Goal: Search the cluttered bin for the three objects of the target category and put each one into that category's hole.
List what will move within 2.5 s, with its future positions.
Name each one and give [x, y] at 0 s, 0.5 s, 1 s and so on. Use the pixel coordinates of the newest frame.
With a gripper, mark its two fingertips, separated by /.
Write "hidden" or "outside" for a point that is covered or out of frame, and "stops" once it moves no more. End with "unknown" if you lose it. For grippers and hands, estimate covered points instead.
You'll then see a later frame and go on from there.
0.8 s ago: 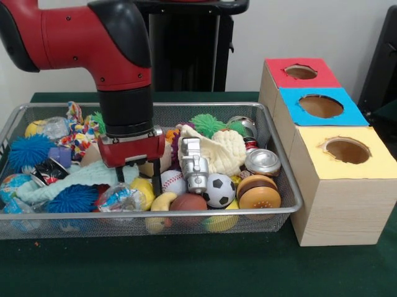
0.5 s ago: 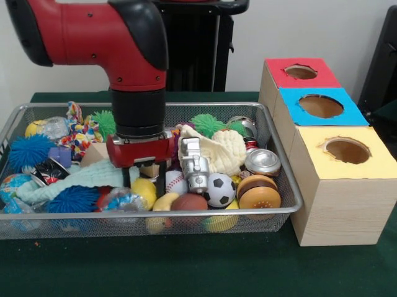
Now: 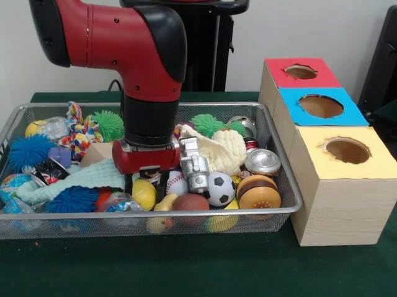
gripper: [154, 205]/[132, 209] [149, 218]/[126, 220] [151, 208]/[128, 210] [150, 190]/[150, 190] [162, 134]/[162, 134] [130, 198]/[130, 198]

